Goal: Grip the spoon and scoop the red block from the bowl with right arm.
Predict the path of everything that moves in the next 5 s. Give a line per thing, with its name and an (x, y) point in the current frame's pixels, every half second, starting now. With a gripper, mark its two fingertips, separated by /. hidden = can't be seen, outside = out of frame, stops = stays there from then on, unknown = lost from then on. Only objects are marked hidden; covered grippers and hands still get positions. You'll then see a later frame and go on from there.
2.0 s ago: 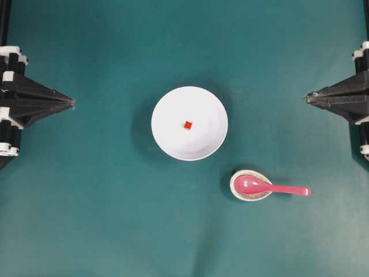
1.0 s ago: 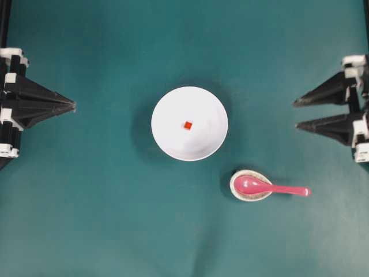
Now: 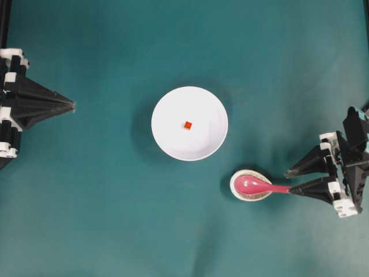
pink spoon: (269, 186) (269, 186) (269, 186) (268, 187) (268, 186) (268, 186) (265, 186) (261, 189) (248, 176) (224, 134) (208, 134)
robot's right gripper: (295, 199)/(290, 170) (291, 199)/(289, 169) (292, 206)/(289, 176) (295, 198)/(293, 168) (293, 198)/(291, 167) (293, 197)/(291, 168) (293, 196)/(290, 173) (289, 201)/(286, 180) (278, 195)/(276, 173) (259, 150)/(258, 128) (241, 136)/(241, 117)

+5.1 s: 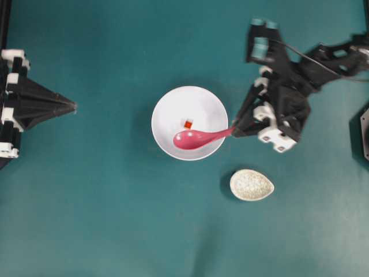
pink spoon: (204, 137) (215, 120) (211, 122) (200, 125) (191, 130) (184, 126) (190, 126) (205, 123) (213, 122) (207, 131) (210, 131)
red block: (188, 125) (188, 125) (186, 126) (179, 129) (170, 130) (164, 124) (175, 126) (194, 128) (202, 128) (193, 126) (192, 123)
robot's right gripper: (233, 140)/(234, 121) (231, 126)/(238, 108) (227, 130)/(233, 112) (212, 130)/(218, 112) (209, 141)/(214, 122) (202, 135)/(207, 116) (202, 135)/(207, 116) (220, 132)/(226, 114) (242, 132)/(248, 114) (221, 138)/(227, 119) (222, 137)/(228, 118)

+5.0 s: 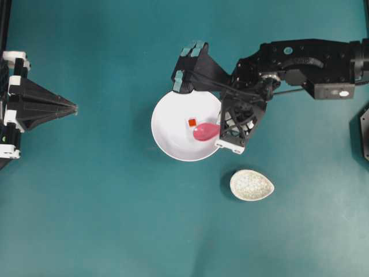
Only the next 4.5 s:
pink spoon: (210, 131) (212, 121) (197, 123) (193, 133) (185, 130) (182, 127) (189, 120) (200, 110) (206, 102) (207, 100)
red block: (192, 122) (189, 123) (178, 130) (172, 134) (166, 130) (166, 127) (173, 118) (187, 107) (192, 99) (192, 96)
robot's right gripper: (223, 137)/(229, 117) (224, 128)/(231, 109) (212, 130)/(218, 112) (208, 140)/(214, 122) (201, 139)/(206, 120) (194, 137)/(200, 119) (206, 132)/(214, 115) (228, 124)/(235, 107) (232, 117)/(238, 101) (235, 116)/(241, 99)

